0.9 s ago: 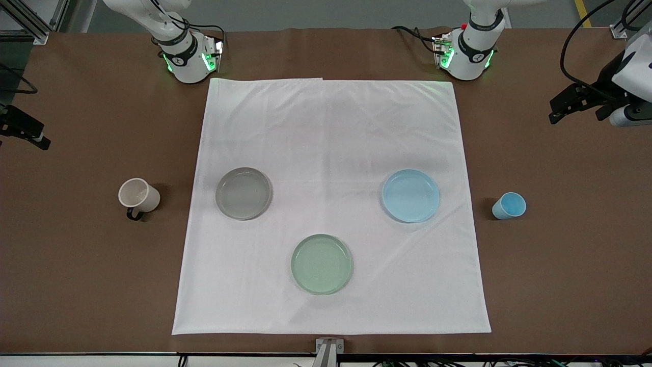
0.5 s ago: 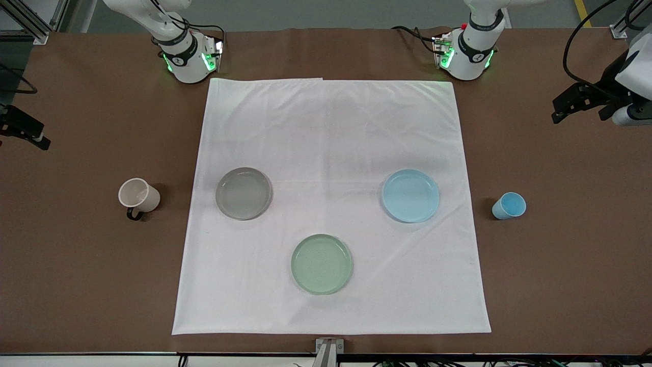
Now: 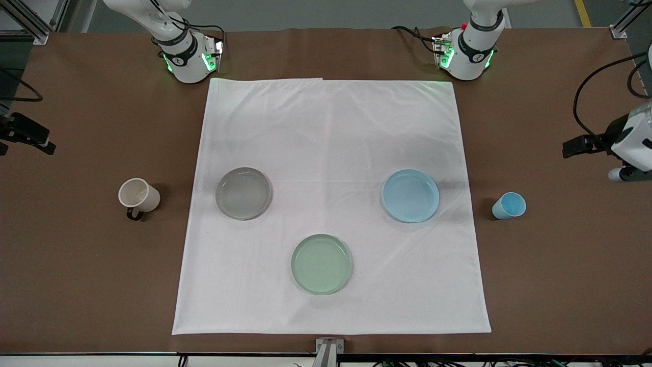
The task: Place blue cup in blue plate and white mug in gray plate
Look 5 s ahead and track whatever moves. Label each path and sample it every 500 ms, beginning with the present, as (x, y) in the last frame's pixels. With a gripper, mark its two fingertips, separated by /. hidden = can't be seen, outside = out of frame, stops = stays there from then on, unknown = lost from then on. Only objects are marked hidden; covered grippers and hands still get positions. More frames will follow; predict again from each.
blue cup: (508, 206) (508, 206) (508, 206) (508, 206) (504, 204) (471, 197) (431, 190) (414, 189) stops
white mug with black handle: (139, 197) (139, 197) (139, 197) (139, 197) (139, 197) (139, 195) (142, 187) (187, 177) (238, 175) (248, 181) (242, 187)
robot's left gripper: (565, 153)/(605, 150) (536, 181)/(568, 179) (518, 195)/(540, 193) (511, 202)/(527, 201) (515, 208)/(516, 208) (470, 196)/(471, 196) (429, 186)/(430, 186) (417, 190)/(426, 187) (453, 205)/(482, 194) (531, 204)/(564, 193) (577, 163)/(618, 155)
robot's right gripper: (8, 151)/(52, 150) (34, 170)/(74, 170) (80, 206)/(110, 209) (107, 214)/(135, 216) (120, 216)/(142, 218) (130, 216)/(139, 217) (133, 214)/(139, 214) (183, 201)/(190, 201) (243, 197)/(249, 197) (241, 203)/(247, 202) (234, 210)/(240, 210)

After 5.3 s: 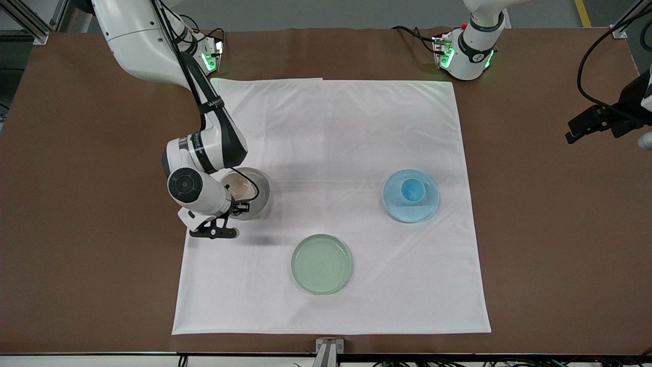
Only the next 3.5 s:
robot's left gripper: (569, 140)/(611, 135) (547, 118)/(588, 115) (545, 121)/(585, 117) (546, 120)/(590, 117) stops
robot's right gripper: (233, 212)/(238, 212) (233, 213)/(239, 213) (229, 212)/(244, 212) (191, 184)/(223, 186) (105, 149)/(141, 149) (65, 150)/(101, 149) (35, 150)/(75, 150) (27, 150)/(67, 149)

